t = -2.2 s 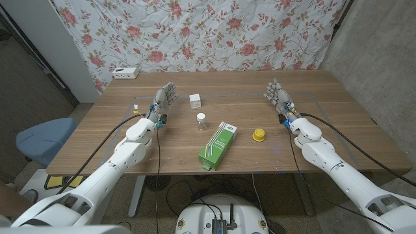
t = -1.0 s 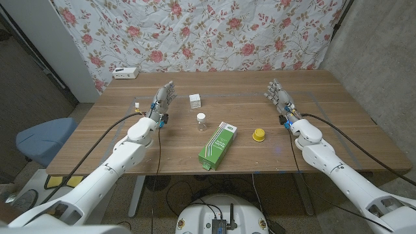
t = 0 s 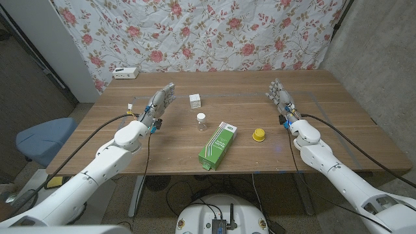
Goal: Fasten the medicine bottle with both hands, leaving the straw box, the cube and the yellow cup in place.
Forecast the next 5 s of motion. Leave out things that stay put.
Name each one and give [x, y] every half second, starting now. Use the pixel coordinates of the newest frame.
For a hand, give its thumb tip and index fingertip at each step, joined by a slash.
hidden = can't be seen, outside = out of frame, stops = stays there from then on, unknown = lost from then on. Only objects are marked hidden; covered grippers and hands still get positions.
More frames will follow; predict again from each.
left robot hand: [175, 96]/[173, 84] [177, 91]/[172, 86] [181, 97]/[174, 87] [186, 104]/[175, 89] [190, 108]/[177, 90] [193, 112]/[179, 91] [195, 116]/[181, 94] [198, 119]/[184, 97] [200, 122]/[187, 101] [202, 124]/[189, 103] [203, 125]/[191, 104]
right robot hand: [266, 94]/[277, 79] [267, 94]/[278, 79] [268, 94]/[278, 80] [269, 94]/[279, 80] [270, 95]/[280, 80] [270, 95]/[280, 82] [270, 97]/[281, 83] [271, 98]/[281, 84] [271, 99]/[281, 85] stops

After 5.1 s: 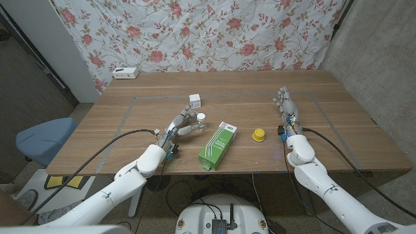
clear medicine bottle with white cap: [202, 122] [202, 122] [202, 122] [202, 121] [202, 121] [202, 119] [204, 116] [207, 112] [212, 108] [217, 106] [221, 104]
left robot hand: [203, 125]/[192, 105] [204, 126]/[193, 106] [204, 126]/[194, 107] [204, 126]/[195, 108] [205, 125]/[197, 107] [204, 124]/[195, 106] [206, 121]/[197, 102] [209, 117]/[199, 98] [214, 114]/[204, 95] [219, 111]/[209, 93] [223, 108]/[214, 90]
right robot hand: [274, 99]/[284, 86] [274, 100]/[285, 87] [275, 100]/[286, 88] [275, 101]/[286, 88] [275, 101]/[287, 89] [274, 101]/[286, 89] [275, 100]/[286, 87] [275, 99]/[285, 85] [275, 98]/[285, 83] [274, 96]/[280, 81] [272, 93]/[275, 79]

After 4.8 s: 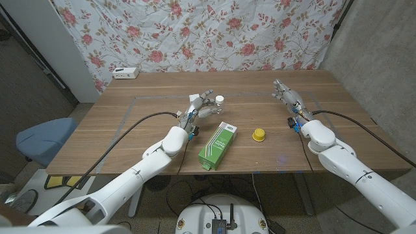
clear medicine bottle with white cap: [220, 105] [224, 102] [228, 101] [233, 100] [237, 100] [241, 99] [245, 99] [247, 99] stops
left robot hand: [221, 109]/[213, 91] [226, 107]/[217, 89] [230, 106]/[223, 87] [233, 105]/[227, 87] [238, 104]/[232, 86] [242, 103]/[236, 86] [245, 102]/[240, 85] [246, 102]/[242, 85] [247, 103]/[244, 86] stops
right robot hand: [272, 94]/[277, 80] [271, 91]/[271, 79] [265, 82]/[268, 78] [262, 81]/[266, 75] [260, 82]/[264, 73] [257, 82]/[261, 73] [253, 84]/[256, 72] [251, 87]/[253, 74] [249, 90]/[250, 77] [248, 93]/[248, 80] [249, 95]/[249, 82]

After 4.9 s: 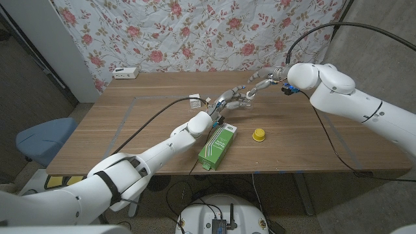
right robot hand: [249, 95]/[249, 81] [250, 97]/[249, 84] [249, 98]/[248, 87] [249, 99]/[249, 89] [250, 98]/[250, 89] [251, 98]/[252, 90] [252, 98]/[253, 90] [252, 98]/[254, 90] stops

